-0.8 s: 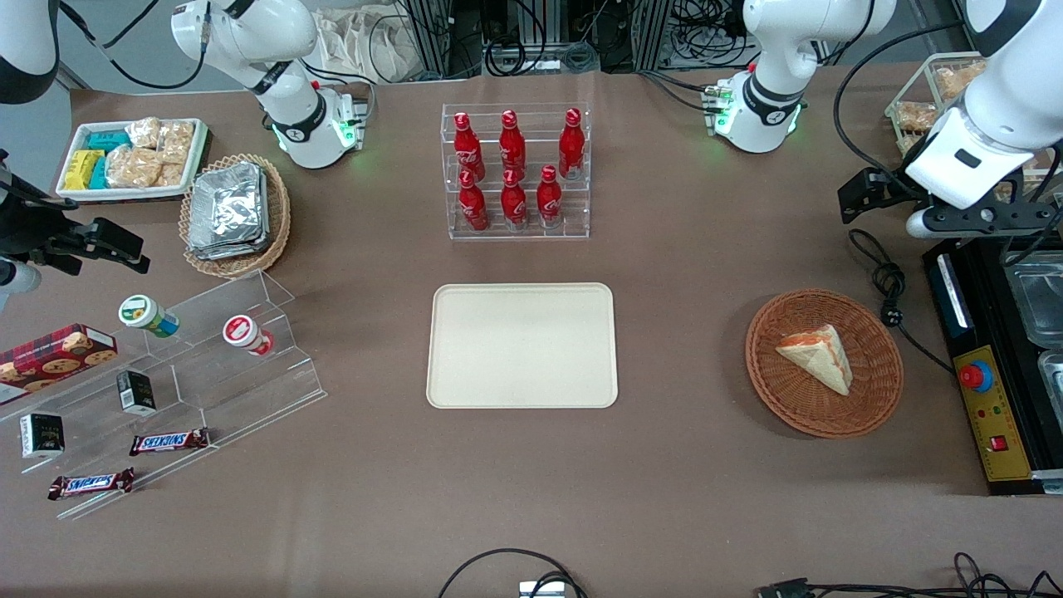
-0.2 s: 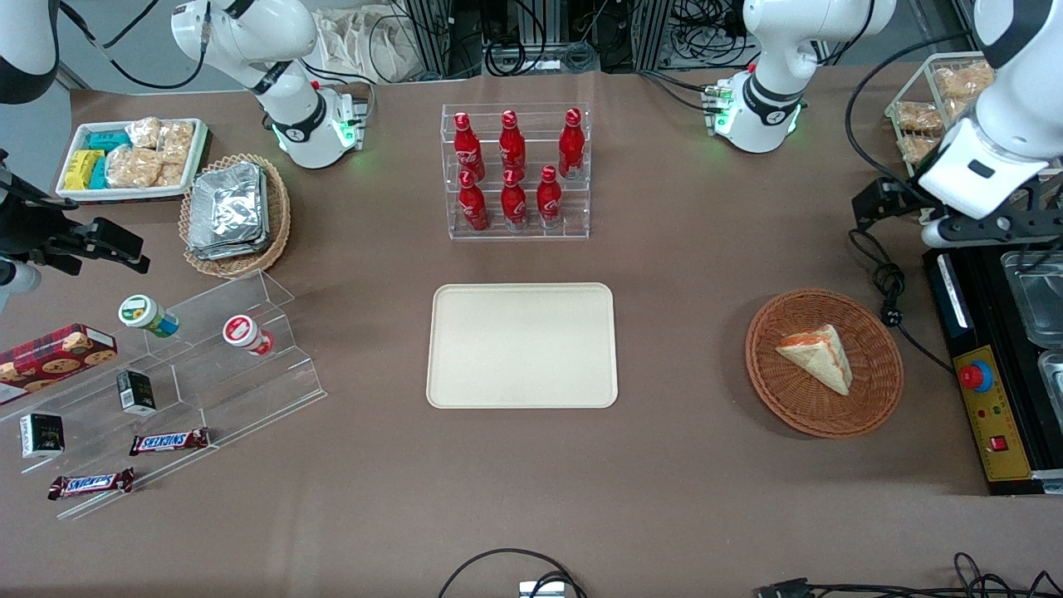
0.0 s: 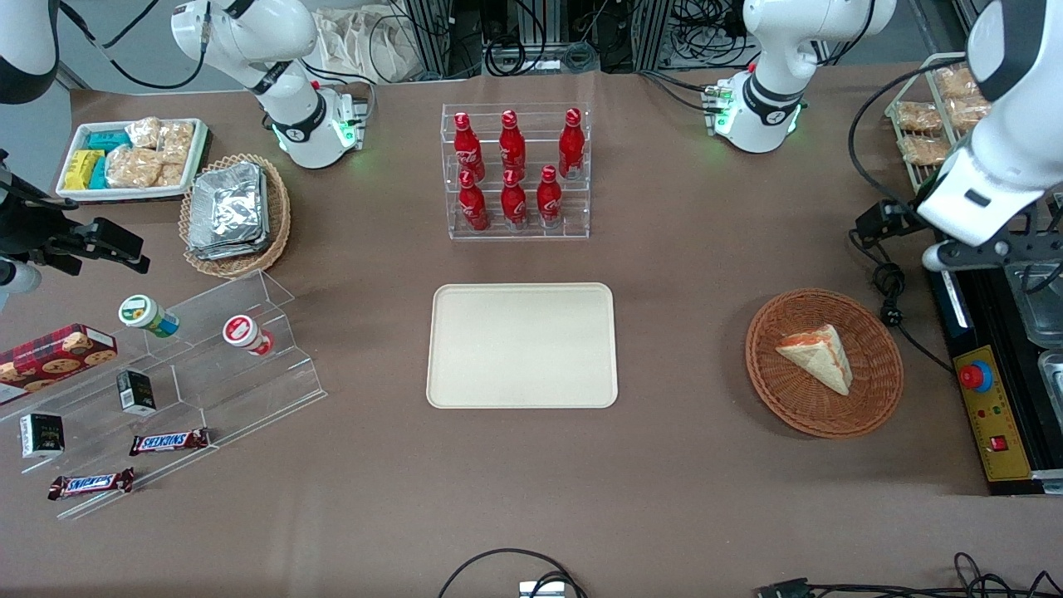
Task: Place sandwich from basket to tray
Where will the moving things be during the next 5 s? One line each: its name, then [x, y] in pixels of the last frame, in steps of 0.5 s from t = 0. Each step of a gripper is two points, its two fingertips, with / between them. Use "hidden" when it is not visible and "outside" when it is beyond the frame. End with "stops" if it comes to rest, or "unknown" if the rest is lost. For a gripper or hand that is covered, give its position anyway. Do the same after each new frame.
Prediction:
triangular sandwich: [817, 357] [817, 357] [817, 357] [817, 357] [817, 357] [817, 357] [818, 357] [837, 348] [818, 329] [706, 309] [621, 334]
gripper: [866, 243]/[934, 237] [866, 303]/[917, 276] [856, 336]/[893, 302] [834, 350]/[863, 314] [818, 362]/[845, 326] [813, 359]/[838, 325] [815, 350]/[826, 336] [829, 347]/[837, 339] [850, 304]/[860, 301] [711, 285]/[721, 284] [617, 299]/[626, 299]

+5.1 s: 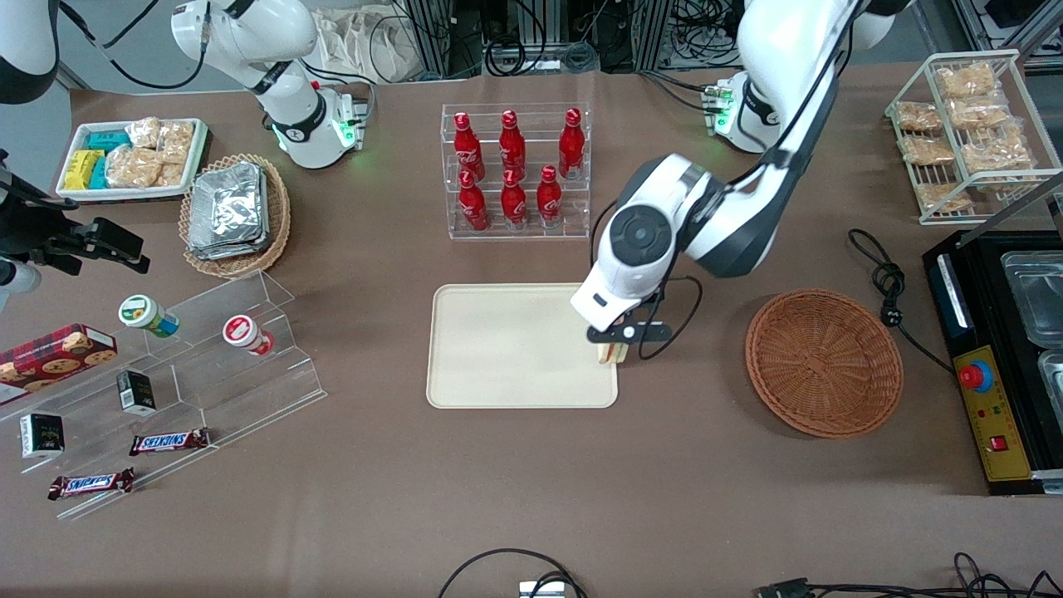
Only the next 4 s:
triangular sandwich: [613, 337] [601, 344] [592, 350] stops
gripper: [615, 304]/[624, 304] [602, 325]/[610, 325] [596, 330]/[604, 330] [587, 334]/[607, 334] [572, 337]/[617, 337] [602, 358]/[653, 355] [718, 362]/[777, 359] [826, 301]/[887, 290] [856, 259]/[917, 247]

